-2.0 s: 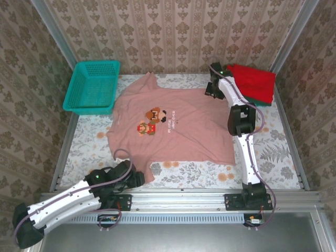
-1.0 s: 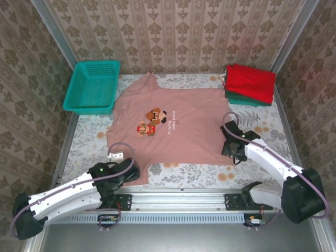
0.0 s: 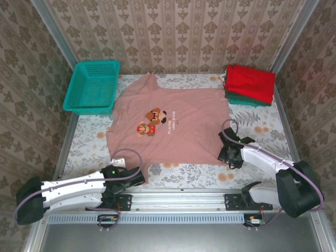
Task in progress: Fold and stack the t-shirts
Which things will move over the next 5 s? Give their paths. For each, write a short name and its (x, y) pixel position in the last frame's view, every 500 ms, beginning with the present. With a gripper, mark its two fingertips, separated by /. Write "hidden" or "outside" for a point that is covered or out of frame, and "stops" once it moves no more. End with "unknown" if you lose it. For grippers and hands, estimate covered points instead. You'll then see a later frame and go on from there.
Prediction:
pink t-shirt with pixel-art print: (167, 128) (167, 128) (167, 128) (166, 129) (165, 129) (167, 122) (167, 116) stops
robot's left gripper: (120, 180)/(128, 178) (125, 178)/(125, 177) (119, 181)/(130, 178) (125, 180)/(125, 180) (122, 173)/(122, 172) (127, 142)/(127, 142) (130, 122)/(130, 122) (129, 118)/(135, 118) (125, 116)/(138, 116) (128, 139)/(139, 138) (129, 132)/(139, 131)
robot's right gripper: (223, 158)/(233, 162) (221, 157)/(231, 162) (222, 160)/(226, 161) (222, 158)/(223, 158) (229, 152)/(229, 152) (227, 135)/(228, 135) (224, 122)/(224, 122) (220, 117)/(224, 117) (212, 123)/(218, 124) (213, 138)/(218, 138) (212, 132)/(217, 133)

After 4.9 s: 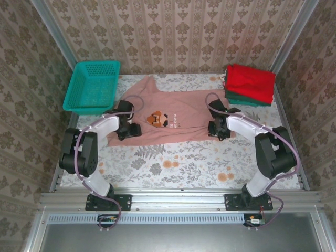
robot's left gripper: (127, 136)/(138, 134) (125, 135)/(135, 133) (120, 136)/(131, 134) (132, 126)/(144, 126) (129, 130)/(141, 129) (128, 130)/(140, 129) (123, 124)/(140, 122) (125, 130)/(138, 127) (132, 126)/(136, 125) (138, 113)/(140, 112) (128, 127)/(135, 125)
robot's right gripper: (213, 134)/(219, 135) (218, 136)/(223, 137) (223, 142)/(229, 144) (213, 121)/(220, 122) (222, 122)/(222, 122) (226, 119)/(227, 119) (224, 119)/(235, 121) (218, 137)/(227, 138) (220, 144)/(229, 146) (221, 144)/(231, 146) (219, 141)/(230, 143)

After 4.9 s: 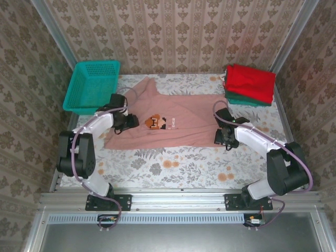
robot's left gripper: (129, 126)/(136, 124) (128, 126)/(133, 125) (135, 114)/(137, 114) (133, 114)/(141, 112) (117, 129)/(126, 124) (115, 136)/(123, 131) (114, 138)/(122, 133) (120, 138)/(129, 134) (114, 146)/(124, 141) (112, 146)/(122, 139) (111, 145)/(120, 137)
robot's right gripper: (220, 141)/(230, 143) (219, 141)/(229, 143) (219, 141)/(229, 143) (185, 133)/(198, 130) (140, 129)/(152, 122) (145, 122)/(147, 122) (147, 111)/(157, 104) (177, 138)/(188, 131) (188, 148)/(201, 143) (209, 145)/(221, 146) (224, 146)/(236, 152)

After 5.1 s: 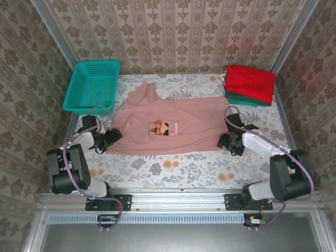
robot's left gripper: (111, 145)/(120, 137) (107, 128)/(124, 121) (136, 87)/(149, 86) (137, 103)/(148, 102) (134, 115)/(147, 115) (137, 89)/(149, 88) (144, 89)/(149, 89) (148, 89)/(148, 89) (138, 79)/(138, 79) (120, 94)/(120, 94) (118, 113)/(119, 113)
robot's right gripper: (222, 146)/(234, 151) (210, 111)/(224, 113) (211, 100)/(222, 101) (212, 111)/(223, 112) (214, 122)/(226, 124) (219, 115)/(231, 116) (222, 113)/(232, 115) (225, 112)/(226, 112) (226, 103)/(227, 103) (228, 108)/(228, 108) (226, 109)/(227, 109)

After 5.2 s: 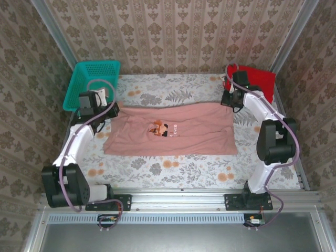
robot's left gripper: (117, 106)/(117, 106) (119, 140)/(119, 140) (119, 143)/(119, 143) (116, 145)/(120, 142) (123, 127)/(130, 125) (133, 129)/(139, 129) (136, 122)/(136, 122) (147, 149)/(149, 150) (135, 145)/(151, 148) (133, 141)/(149, 142) (138, 141)/(154, 145)
robot's right gripper: (226, 102)/(227, 103) (226, 125)/(229, 126) (222, 123)/(229, 125) (214, 130)/(220, 131) (217, 135)/(224, 135) (218, 136)/(227, 135) (219, 131)/(229, 130) (226, 127)/(236, 128) (227, 124)/(232, 125) (231, 120)/(232, 120) (228, 115)/(231, 116)

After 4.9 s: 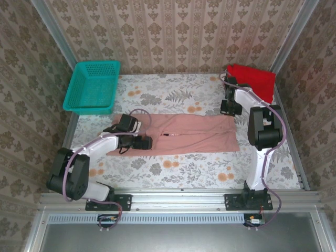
pink t-shirt with pixel-art print: (172, 134) (172, 134) (172, 134) (171, 134) (171, 134) (169, 134) (166, 134) stops
robot's left gripper: (133, 143)/(149, 144) (165, 126)/(180, 132) (160, 132)/(174, 136) (157, 131)/(170, 134) (155, 131)/(169, 134) (155, 130)/(168, 134) (147, 130)/(161, 134) (151, 129)/(166, 135) (130, 132)/(147, 135) (125, 136)/(142, 138) (117, 134)/(130, 132)
robot's right gripper: (229, 115)/(230, 115) (230, 125)/(237, 126) (228, 144)/(230, 144) (231, 145)/(231, 145) (229, 153)/(233, 153) (223, 152)/(226, 152) (225, 148)/(232, 149) (219, 125)/(225, 126) (222, 122)/(223, 122) (223, 116)/(230, 116) (211, 119)/(220, 120)

